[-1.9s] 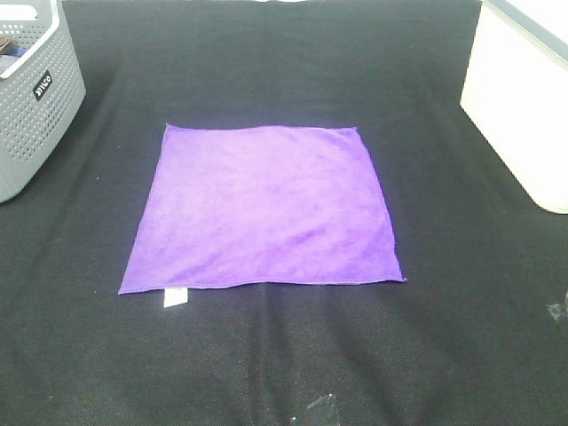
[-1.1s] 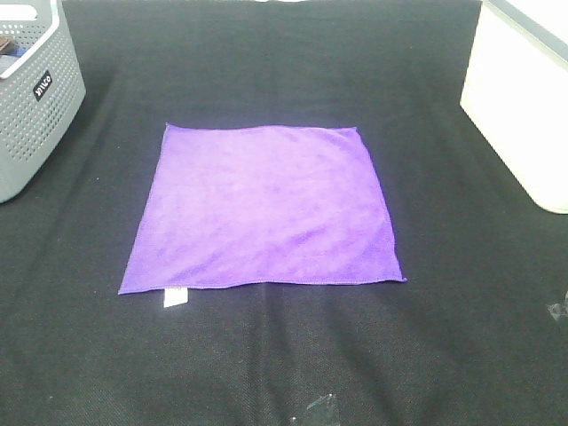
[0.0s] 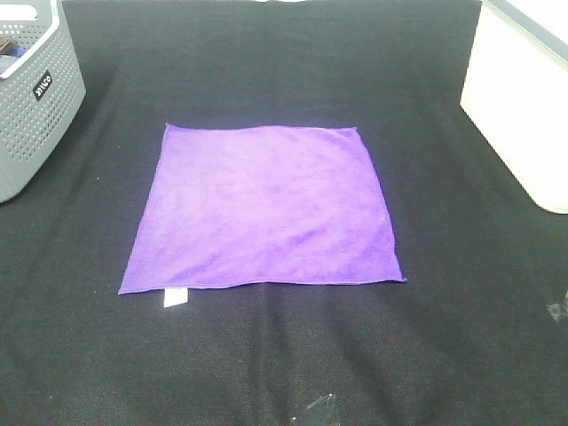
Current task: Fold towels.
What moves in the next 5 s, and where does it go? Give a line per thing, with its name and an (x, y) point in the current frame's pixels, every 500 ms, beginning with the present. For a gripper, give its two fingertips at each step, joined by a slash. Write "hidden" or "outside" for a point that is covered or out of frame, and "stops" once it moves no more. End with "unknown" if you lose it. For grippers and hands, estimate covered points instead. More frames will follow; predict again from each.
left gripper: outside outside outside outside outside outside outside (75, 200)/(21, 228) (95, 218)/(43, 245) (107, 232)/(58, 259) (111, 243)/(64, 269)
right gripper: outside outside outside outside outside outside outside (433, 170)/(492, 207) (424, 192)/(479, 225) (417, 208)/(469, 238) (410, 220)/(461, 247)

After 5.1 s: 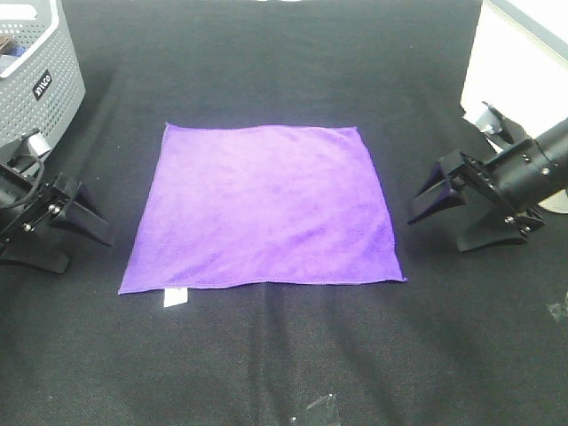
purple towel: (264, 209) (264, 209) (265, 209) (265, 208) (265, 215) (265, 230) (265, 245) (264, 236) (264, 215) (264, 206) (264, 202)
left gripper: (112, 244)/(65, 271) (114, 243)/(68, 271) (132, 249)/(87, 273) (180, 259)/(143, 273) (191, 274)/(162, 283) (169, 295)/(149, 300) (147, 315)/(136, 317) (142, 288)/(133, 289) (164, 226)/(157, 226) (183, 199)/(177, 200) (192, 186)/(185, 187)
right gripper: (409, 221)/(460, 248) (401, 226)/(448, 256) (391, 234)/(429, 263) (365, 257)/(389, 271) (359, 278)/(375, 284) (369, 298)/(383, 302) (380, 317)/(391, 321) (374, 276)/(385, 279) (357, 199)/(365, 200) (352, 170)/(360, 171) (358, 169)/(365, 170)

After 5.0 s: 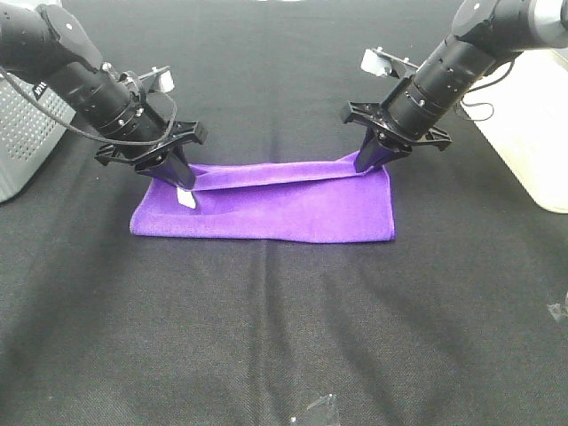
purple towel: (264, 202) (264, 201) (264, 201) (264, 202) (264, 202) (264, 202) (264, 202) (265, 202) (271, 202) (260, 197) (218, 178)
left gripper: (192, 186)/(185, 187) (190, 184)/(183, 185) (182, 179)/(162, 178) (172, 174)/(130, 171) (143, 175)/(90, 179) (153, 186)/(109, 200) (163, 190)/(123, 209) (186, 190)/(149, 208) (207, 199)/(182, 203) (180, 196)/(172, 196) (142, 141)/(135, 142)
right gripper: (358, 169)/(365, 170) (358, 167)/(365, 168) (364, 165)/(383, 166) (373, 163)/(409, 165) (383, 165)/(428, 169) (384, 167)/(429, 171) (384, 169)/(430, 172) (384, 169)/(430, 172) (384, 169)/(430, 172) (385, 171)/(430, 175) (386, 174)/(431, 178)

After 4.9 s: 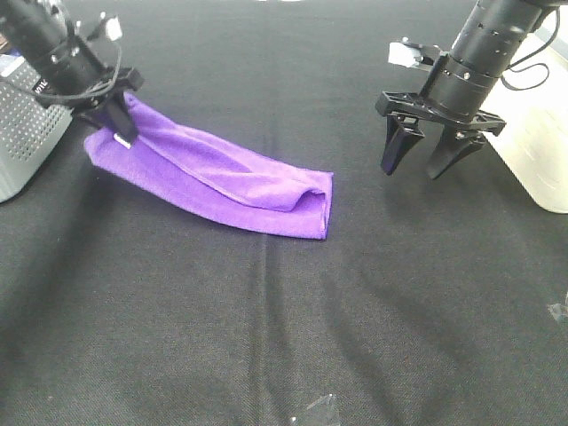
purple towel: (215, 176) (241, 188) (265, 197) (278, 196) (281, 195) stops
left gripper: (133, 140)/(126, 140) (199, 152)/(192, 153) (270, 178)/(264, 178) (326, 172)/(302, 178) (342, 152)/(310, 157) (264, 106)/(224, 107) (155, 51)/(106, 47) (157, 51)/(108, 49) (162, 51)/(113, 49) stops
right gripper: (386, 174)/(431, 178) (388, 170)/(434, 174) (396, 142)/(443, 147) (399, 127)/(446, 132) (406, 111)/(453, 114) (361, 115)/(392, 119) (296, 127)/(304, 133) (269, 146)/(277, 151) (271, 162)/(279, 167) (281, 154)/(289, 160) (299, 140)/(306, 146)

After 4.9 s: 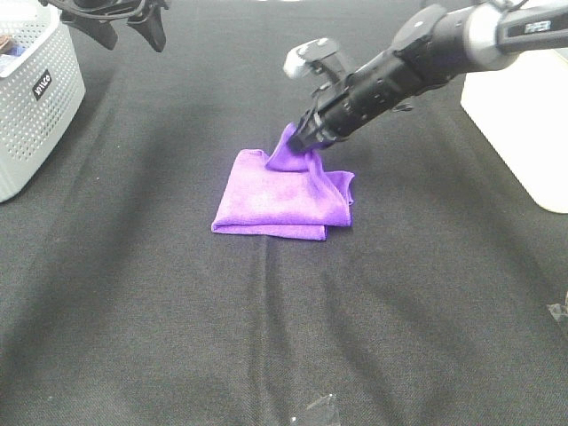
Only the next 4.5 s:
right gripper: (290, 144)/(298, 149) (320, 133)/(326, 139) (328, 140)/(335, 146) (344, 135)/(375, 138) (361, 130)/(415, 129) (470, 87)/(516, 91) outside outside outside outside

